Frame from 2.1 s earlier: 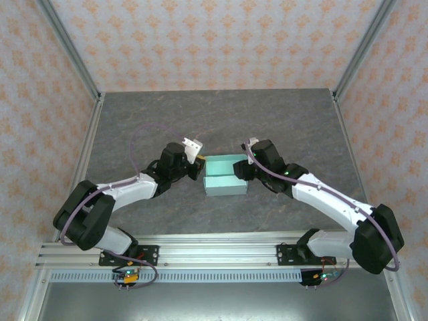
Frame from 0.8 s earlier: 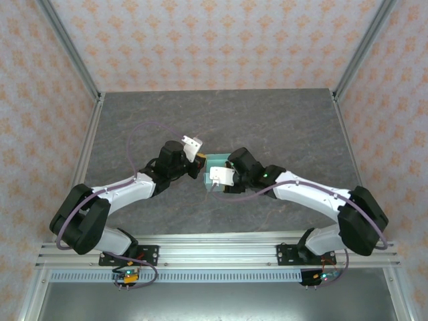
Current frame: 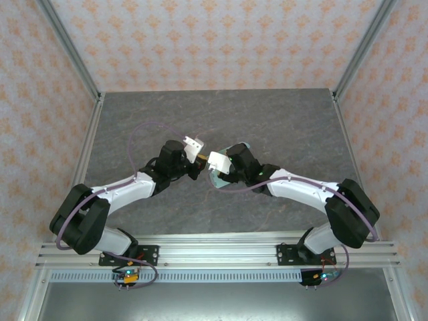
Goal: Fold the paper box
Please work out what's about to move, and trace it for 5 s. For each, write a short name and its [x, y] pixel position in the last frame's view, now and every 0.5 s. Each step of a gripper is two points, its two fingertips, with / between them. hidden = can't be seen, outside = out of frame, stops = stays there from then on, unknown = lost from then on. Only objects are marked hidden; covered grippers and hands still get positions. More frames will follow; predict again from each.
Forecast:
mint green paper box: [229, 167] [230, 166] [231, 167] [231, 167] [231, 166] [230, 165] [230, 166] [231, 167] [233, 166] [236, 162] [238, 160]
robot's left gripper: [206, 160]/[206, 160] [204, 163]/[204, 163] [207, 158]/[207, 158] [208, 158]/[208, 158] [209, 156]/[209, 156] [207, 153]/[207, 153] [205, 154]/[206, 154] [206, 156]/[207, 156] [211, 154]/[212, 154] [213, 152]/[214, 152] [210, 156]/[211, 156]
robot's right gripper: [221, 168]/[226, 156] [215, 164]/[220, 154] [237, 140]/[247, 131] [245, 147]/[254, 141] [245, 148]/[250, 144] [244, 149]/[245, 148] [242, 149]/[244, 148] [242, 148]/[245, 148] [240, 146]/[253, 140] [245, 159]/[256, 147] [257, 160]/[266, 159]

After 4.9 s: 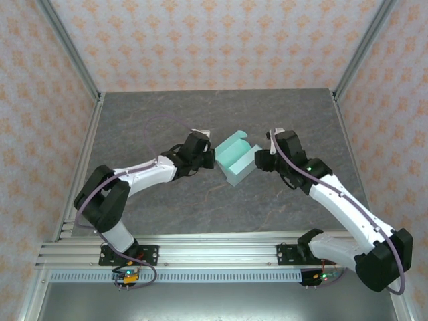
mint green paper box: [238, 159] [238, 163] [236, 160] [236, 159] [236, 158] [236, 157] [234, 149] [231, 147] [229, 154] stops
robot's left gripper: [211, 155]/[212, 155] [211, 157]/[212, 157] [210, 156]/[211, 156] [210, 155]/[211, 155] [211, 153]/[212, 153] [212, 151]/[213, 151] [211, 138]/[212, 138] [209, 145]/[210, 145] stops
robot's right gripper: [258, 155]/[268, 154] [241, 168]/[248, 168] [232, 155]/[238, 156] [230, 154]/[238, 154] [231, 152]/[235, 153] [237, 145]/[246, 147] [260, 129]/[273, 133] [254, 148]/[270, 147] [249, 144]/[261, 141] [250, 148]/[262, 145] [248, 145]/[255, 143]

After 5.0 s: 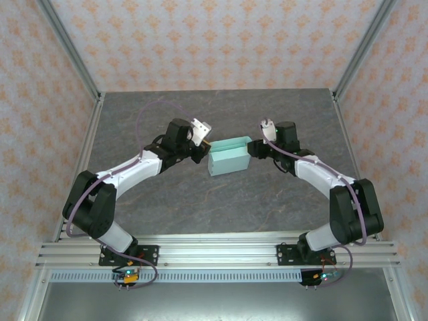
robot's right gripper: [248, 145]/[255, 143] [245, 144]/[249, 143] [246, 142]/[250, 141] [243, 146]/[253, 143] [246, 151]/[251, 149] [233, 165]/[237, 163] [227, 153]/[233, 152] [226, 141]/[231, 140] [229, 149]/[234, 148] [238, 138]/[249, 138] [256, 139]/[270, 138]

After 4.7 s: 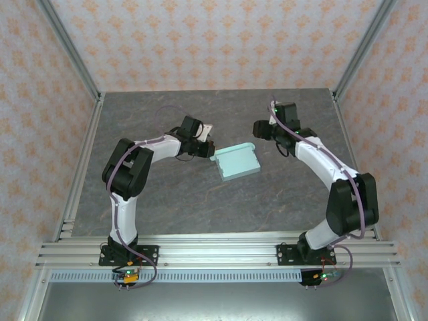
robot's left gripper: [214, 152]/[214, 152] [215, 143]/[215, 143] [216, 144]/[216, 144] [217, 145]/[217, 145] [215, 141]/[215, 141] [213, 144]/[214, 144] [213, 140]/[213, 140] [214, 144]/[215, 144] [212, 140]/[212, 140] [212, 144]/[213, 145] [213, 145]/[213, 145]
robot's right gripper: [256, 128]/[268, 128] [254, 141]/[267, 141] [254, 147]/[263, 147] [254, 151]/[258, 151] [252, 151]/[253, 151] [250, 150]/[252, 150] [247, 147]/[251, 147] [249, 151]/[253, 151] [245, 148]/[251, 149] [240, 144]/[256, 146] [256, 144]/[271, 163]

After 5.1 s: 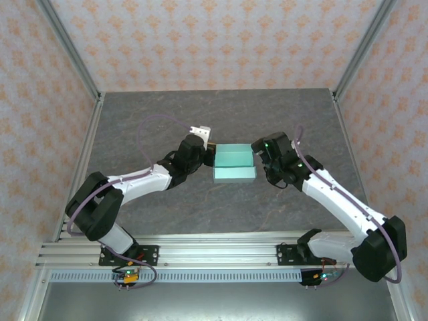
mint green paper box: [234, 163] [237, 164] [238, 158] [235, 156] [233, 155] [231, 157] [233, 144] [233, 160] [233, 167] [233, 174] [232, 177]
robot's left gripper: [213, 146]/[213, 146] [216, 144]/[216, 144] [218, 142]/[218, 142] [212, 143]/[214, 142] [210, 144]/[212, 144] [212, 142]/[212, 142] [214, 128]/[215, 128] [219, 137]/[219, 137] [225, 146]/[225, 146] stops
robot's right gripper: [257, 147]/[269, 169] [243, 169]/[247, 176] [232, 158]/[235, 163] [236, 149]/[240, 156] [233, 146]/[237, 152] [239, 131]/[251, 141] [254, 143]/[271, 143] [244, 154]/[261, 142] [242, 166]/[250, 143] [240, 174]/[245, 150] [231, 182]/[237, 158]

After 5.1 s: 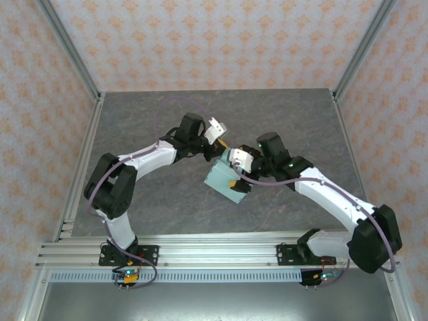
mint green paper box: [231, 177] [227, 179] [228, 178] [229, 175] [234, 175] [239, 175] [241, 177] [244, 174] stops
robot's left gripper: [226, 147]/[226, 147] [220, 153]/[221, 153] [215, 157]/[216, 157] [216, 156]/[216, 156] [220, 146]/[221, 147] [224, 153]/[225, 153] [227, 155]/[227, 156] [226, 154]/[227, 155] [216, 154]/[224, 159] [212, 146]/[222, 153] [212, 154]/[224, 157]
robot's right gripper: [230, 182]/[235, 157] [228, 184]/[229, 174] [230, 175]/[231, 169] [232, 174]/[237, 160] [231, 164]/[241, 146] [236, 167]/[244, 148] [235, 177]/[240, 159] [239, 174]/[241, 165] [241, 169]/[244, 162] [241, 171]/[244, 164] [241, 173]/[243, 166]

